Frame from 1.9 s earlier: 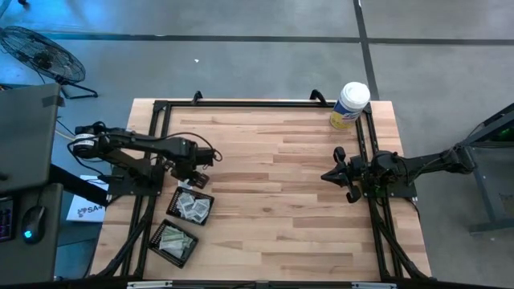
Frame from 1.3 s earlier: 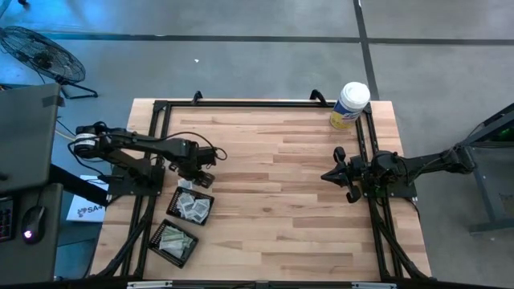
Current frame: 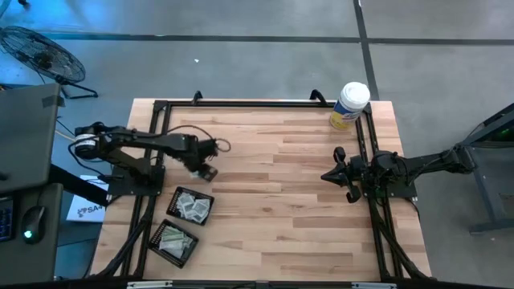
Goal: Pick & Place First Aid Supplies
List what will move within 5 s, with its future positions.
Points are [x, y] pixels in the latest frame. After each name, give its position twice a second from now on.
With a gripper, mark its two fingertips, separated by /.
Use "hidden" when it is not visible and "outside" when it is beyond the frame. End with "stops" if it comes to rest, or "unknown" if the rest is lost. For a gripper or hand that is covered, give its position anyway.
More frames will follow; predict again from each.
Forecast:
small white packet: [197, 173] [199, 166] [199, 168] hidden hidden hidden hidden hidden [188, 210] stops
robot's left gripper: [198, 172]/[203, 176] [203, 156]/[208, 160] [200, 161]/[205, 166] [203, 169]/[205, 176] [205, 167]/[207, 174] [205, 171]/[205, 171] [213, 167]/[213, 167] [196, 198]/[196, 198] [198, 206]/[198, 206] [195, 197]/[197, 206] [212, 181]/[212, 190]

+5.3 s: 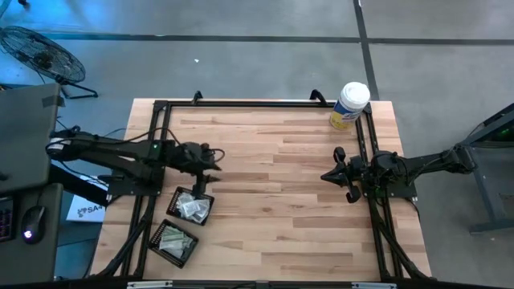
robot's left gripper: [220, 172]/[219, 181] [216, 157]/[215, 167] [204, 151]/[205, 161] stops
robot's right gripper: [320, 178]/[320, 178] [320, 178]/[320, 178] [320, 178]/[320, 178] [320, 178]/[320, 178] [321, 177]/[321, 176] [320, 170]/[320, 170] [319, 158]/[319, 158] [319, 154]/[319, 153] [318, 158]/[318, 157] stops

